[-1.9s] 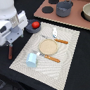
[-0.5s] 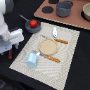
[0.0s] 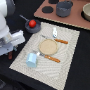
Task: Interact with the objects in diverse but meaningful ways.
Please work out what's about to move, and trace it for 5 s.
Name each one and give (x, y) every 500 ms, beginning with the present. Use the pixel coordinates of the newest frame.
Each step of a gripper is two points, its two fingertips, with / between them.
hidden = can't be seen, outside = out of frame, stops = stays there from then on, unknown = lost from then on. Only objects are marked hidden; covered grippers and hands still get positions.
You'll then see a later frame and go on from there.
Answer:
brown sausage: (11, 52) (16, 45) (22, 38) (29, 31) (38, 27) (44, 32) (49, 36) (51, 41) (50, 44) (49, 46) (50, 46)
gripper: (9, 51)/(13, 49) (9, 51)/(14, 49) (13, 43)/(18, 41) (26, 28)/(30, 26) (35, 26)/(39, 24) (41, 31)/(45, 28) (46, 35)/(50, 33) (49, 40)/(53, 38) (49, 42)/(53, 42) (48, 44)/(53, 44) (53, 42)/(58, 41)

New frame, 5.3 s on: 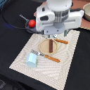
gripper: (55, 34)/(60, 34) (51, 26)/(56, 25) (49, 17)/(53, 15) (54, 5)/(57, 3) outside outside outside outside outside (56, 1)/(60, 0) (56, 4)/(60, 4)

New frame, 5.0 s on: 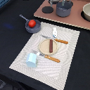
gray pot: (64, 9) (64, 9) (64, 9) (64, 9) (65, 8) (66, 2) (60, 0) (54, 1) (50, 2) (49, 1) (50, 2)
gripper: (56, 4)/(60, 4) (56, 7)/(59, 7) (56, 7)/(59, 7) (56, 7)/(59, 7) (57, 5)/(61, 5) outside outside outside outside outside (43, 0)/outside

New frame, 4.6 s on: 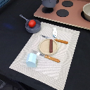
gray pot: (49, 1) (50, 3) (50, 5) (50, 6) stops
gripper: outside (43, 1)/(46, 1) (42, 5)/(45, 4) (42, 5)/(45, 5) (43, 4)/(46, 3) outside outside outside (38, 1)/outside (35, 9)/(37, 7) (35, 17)/(35, 14)

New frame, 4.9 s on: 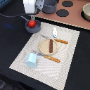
gray frying pan: (33, 26) (33, 26) (33, 26) (33, 26) (33, 26) (33, 26) (33, 26) (33, 27) (35, 25) (38, 18) (40, 16)
red tomato: (32, 23) hidden hidden hidden hidden hidden hidden (36, 27) (37, 27) hidden hidden
gripper: (35, 15)/(35, 12) (35, 22)/(36, 19) (34, 27)/(35, 24) (32, 32)/(33, 29) (31, 34)/(32, 31) (31, 34)/(32, 32) (31, 35)/(32, 32) (31, 34)/(32, 31) (33, 32)/(34, 29) (37, 23)/(37, 20) (41, 20)/(40, 17)

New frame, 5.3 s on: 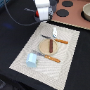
gray frying pan: (41, 15) (44, 15) (48, 15) (54, 16) (58, 16) (60, 13) (61, 8) (62, 7) (62, 9) (63, 11) (63, 12)
red tomato: (39, 13) (42, 13) (46, 13) (52, 13) (56, 13) (57, 10) (58, 6) (59, 4) (60, 6) (60, 9) (62, 11)
gripper: (44, 21)/(43, 18) (48, 21)/(47, 19) (53, 20)/(52, 18) (60, 20)/(58, 18) (65, 20)/(63, 18) (65, 16)/(63, 14) (68, 10)/(66, 8) (70, 8)/(67, 7) (70, 12)/(67, 10) (69, 16)/(67, 13) (70, 17)/(68, 15)

